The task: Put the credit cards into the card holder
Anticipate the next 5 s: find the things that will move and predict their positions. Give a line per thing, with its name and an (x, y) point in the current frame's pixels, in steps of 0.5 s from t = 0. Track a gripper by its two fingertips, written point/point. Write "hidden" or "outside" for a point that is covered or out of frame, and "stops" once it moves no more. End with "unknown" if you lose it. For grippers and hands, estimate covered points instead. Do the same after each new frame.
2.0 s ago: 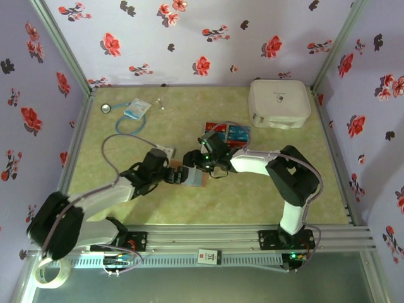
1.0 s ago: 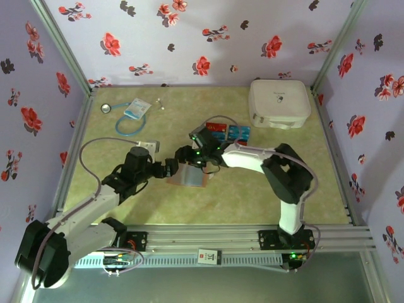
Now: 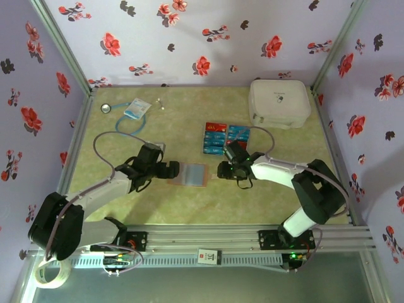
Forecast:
clear rack of red and blue cards: (227, 140) (227, 140) (227, 140) (227, 140) (241, 140) stops
blue credit card: (213, 150) (213, 150) (213, 150) (213, 150) (227, 149) (227, 149) (227, 149) (227, 149) (227, 149) hidden hidden
robot's left gripper: (155, 165)/(175, 166) (159, 155)/(180, 157) (170, 136)/(191, 137) (178, 135)/(198, 134) (194, 128)/(213, 128) (161, 134)/(182, 130) (152, 152)/(172, 147) (149, 155)/(169, 150) stops
robot's right gripper: (222, 173)/(231, 174) (232, 148)/(244, 150) (244, 147)/(256, 150) (244, 153)/(256, 156) (240, 155)/(251, 158) (223, 142)/(235, 141) (223, 146)/(233, 142) (225, 150)/(233, 146) (226, 150)/(231, 147) (226, 150)/(229, 148) (224, 150)/(224, 149)

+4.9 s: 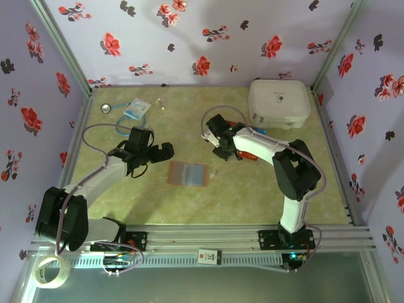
blue credit card: hidden hidden hidden hidden hidden (223, 159) (212, 160) (204, 163) (200, 167) stops
robot's left gripper: (150, 156)/(170, 150) (150, 156)/(170, 151) (150, 156)/(170, 152) (161, 170)/(180, 166) (173, 174)/(192, 171) (171, 175)/(191, 172) (158, 172)/(180, 171) (159, 173)/(180, 173) (157, 176)/(178, 176) stops
robot's right gripper: (225, 151)/(225, 150) (222, 149)/(222, 149) (218, 140)/(218, 140) (226, 154)/(226, 154) (231, 158)/(231, 158) (227, 158)/(227, 158) (216, 162)/(216, 162) (207, 165)/(207, 165) (204, 167)/(204, 167) (202, 169)/(202, 169) (201, 169)/(201, 169)

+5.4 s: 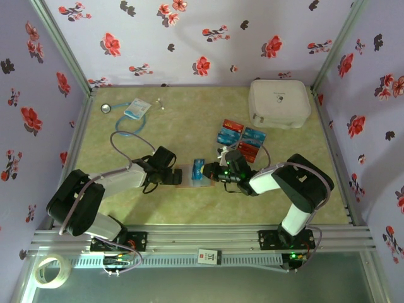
blue credit card: (198, 169) (197, 171) (197, 172) (196, 174) (196, 175) (198, 175) stops
robot's right gripper: (202, 170)/(202, 170) (201, 173)/(201, 173) (200, 174)/(200, 174) (200, 174)/(200, 174) (199, 174)/(202, 175) (201, 175)/(204, 176) (203, 176)/(205, 177) (203, 177)/(205, 177) (201, 176)/(204, 177) (199, 172)/(208, 174) (208, 168)/(211, 168)

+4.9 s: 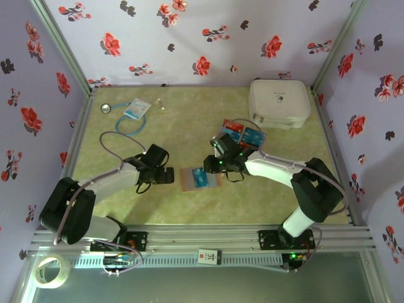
blue credit card: (200, 177) (200, 177) (198, 177) (194, 178) (189, 178) stops
robot's right gripper: (206, 167)/(211, 167) (210, 175)/(212, 175) (206, 176)/(209, 176) (201, 178)/(203, 177) (196, 177)/(198, 177) (201, 169)/(204, 169) (196, 172)/(198, 172) (192, 174)/(194, 173) (187, 173)/(189, 173) (193, 171)/(195, 171) (195, 174)/(196, 173)

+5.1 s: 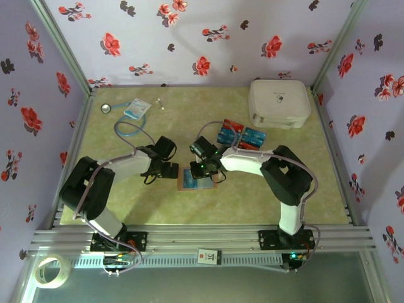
robot's left gripper: (151, 172)/(173, 173) (151, 172)/(173, 173) (151, 171)/(173, 173) (149, 168)/(171, 168) (159, 168)/(181, 167) (172, 172)/(193, 172) (175, 173)/(196, 174) (177, 171)/(198, 174) (174, 175)/(195, 178) stops
robot's right gripper: (195, 174)/(197, 174) (191, 174)/(192, 174) (189, 174)/(190, 174) (201, 166)/(205, 166) (208, 166)/(211, 166) (206, 165)/(207, 165) (205, 168)/(206, 168) (203, 171)/(204, 171) (201, 171)/(202, 171) (200, 164)/(206, 165) (200, 170)/(206, 171)

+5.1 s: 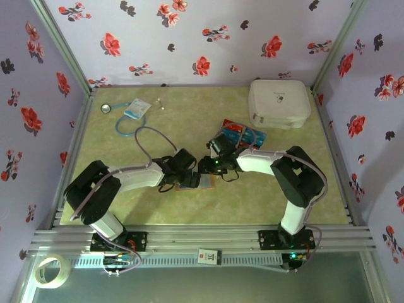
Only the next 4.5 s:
robot's left gripper: (174, 174)/(195, 179) (174, 174)/(195, 179) (174, 175)/(195, 179) (174, 175)/(194, 179) (174, 175)/(194, 179) (174, 175)/(194, 179) (173, 172)/(194, 177) (154, 176)/(176, 177) stops
robot's right gripper: (200, 170)/(206, 171) (200, 170)/(207, 171) (202, 171)/(209, 173) (198, 170)/(204, 173) (199, 171)/(205, 174) (200, 172)/(207, 175) (199, 172)/(206, 175) (199, 172)/(206, 175) (196, 173)/(203, 176) (193, 174)/(200, 177)

